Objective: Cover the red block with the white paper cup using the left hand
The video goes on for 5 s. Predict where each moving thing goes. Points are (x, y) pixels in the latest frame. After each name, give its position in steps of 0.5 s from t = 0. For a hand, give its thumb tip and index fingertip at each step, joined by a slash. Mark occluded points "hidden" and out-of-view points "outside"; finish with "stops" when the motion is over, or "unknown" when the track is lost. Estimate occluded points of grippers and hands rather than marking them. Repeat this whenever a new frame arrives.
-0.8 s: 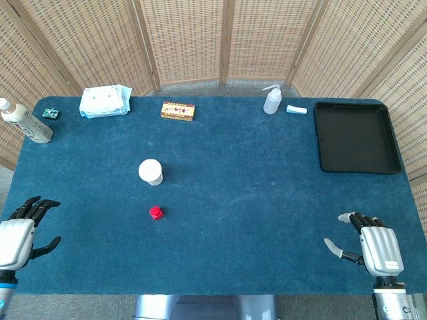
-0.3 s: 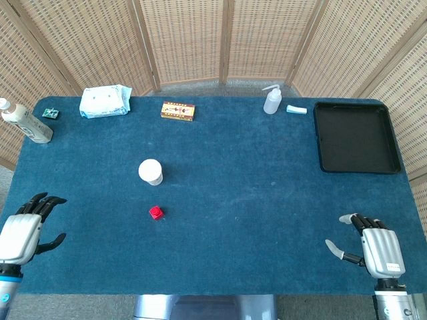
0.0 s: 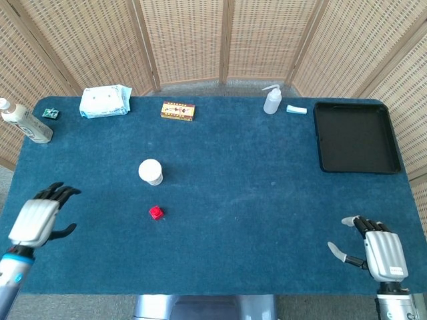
white paper cup: (151, 172) (151, 172) (151, 172) (151, 172) (151, 172) (151, 173) (148, 181) (141, 184) stops
left robot hand: (75, 225)/(81, 192) (107, 201)/(118, 173) (131, 191)/(143, 164) (145, 188)/(157, 161) (149, 186)/(160, 160) (148, 183)/(156, 164) (142, 192)/(149, 170) (134, 188)/(144, 154) (138, 193)/(153, 167) (141, 196)/(155, 176) (146, 195)/(157, 178)
right robot hand: (328, 243)/(342, 221) (333, 242)/(347, 222) (340, 241)/(354, 222) (346, 240)/(361, 222) (347, 240)/(363, 222) (346, 240)/(362, 221) (343, 238)/(359, 220) (345, 239)/(360, 220) (348, 240)/(363, 222) stops

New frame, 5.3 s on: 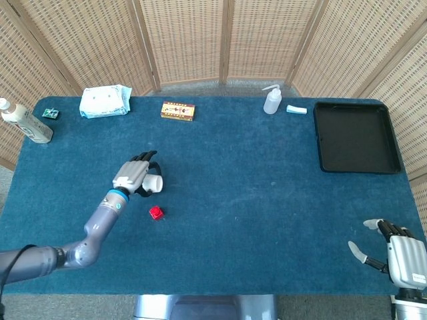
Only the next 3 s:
white paper cup: (148, 183) (161, 192) (165, 206) (162, 208) (159, 212) (154, 210) (154, 210)
left robot hand: (151, 193)/(160, 175) (164, 198)/(170, 179) (168, 211)/(175, 191) (165, 215)/(171, 195) (158, 219)/(166, 195) (147, 215)/(157, 169) (104, 227)/(106, 178)
right robot hand: (349, 241)/(364, 223) (346, 242)/(360, 223) (345, 244)/(359, 225) (346, 245)/(360, 227) (346, 245)/(360, 228) (343, 243)/(356, 225) (333, 240)/(346, 221)

